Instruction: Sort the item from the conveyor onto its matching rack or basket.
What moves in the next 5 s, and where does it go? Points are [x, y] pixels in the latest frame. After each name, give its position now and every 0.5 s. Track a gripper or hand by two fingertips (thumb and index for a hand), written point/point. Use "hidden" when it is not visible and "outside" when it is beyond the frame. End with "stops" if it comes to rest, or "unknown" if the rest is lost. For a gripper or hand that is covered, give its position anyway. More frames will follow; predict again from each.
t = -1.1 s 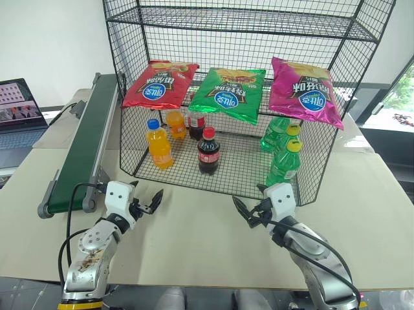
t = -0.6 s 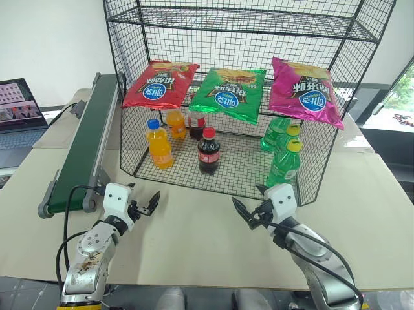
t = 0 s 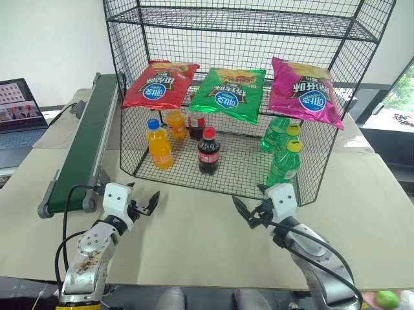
orange soda bottle with blue cap: [159, 145] [162, 145] [76, 54] [93, 65] [87, 77] [81, 92] [73, 109] [64, 128] [56, 151] [60, 169] [137, 156]
left gripper: [135, 183]/[160, 191] [135, 182]/[160, 190] [135, 181]/[160, 190] [135, 180]/[160, 189] [92, 168]/[123, 172] [53, 164]/[89, 163] [33, 165]/[70, 160] [23, 165]/[60, 157] [27, 165]/[64, 156] [42, 164]/[77, 154] [126, 151]/[153, 149]
right gripper: [232, 196]/[257, 185] [232, 195]/[256, 184] [231, 195]/[256, 183] [232, 195]/[256, 183] [215, 184]/[235, 165] [192, 183]/[204, 154] [174, 180]/[182, 145] [162, 177]/[167, 140] [163, 178]/[169, 140] [167, 179]/[174, 142] [184, 183]/[199, 157]
human hand: outside [162, 129]/[175, 131] [71, 36]/[85, 33] [89, 49]/[104, 40] outside outside outside outside outside outside outside

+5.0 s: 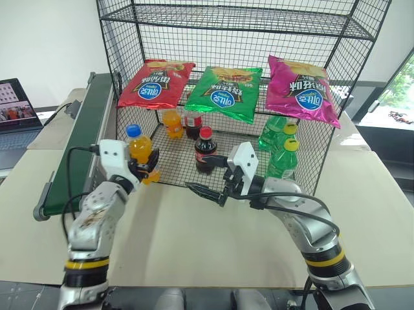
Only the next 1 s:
orange soda bottle with blue cap: [142, 156] [151, 150] [154, 147]
left gripper: [131, 150]/[158, 149] [140, 144]/[166, 142] [140, 147]/[166, 147]
right gripper: [185, 183]/[201, 158] [185, 175]/[204, 153] [188, 169]/[208, 149]

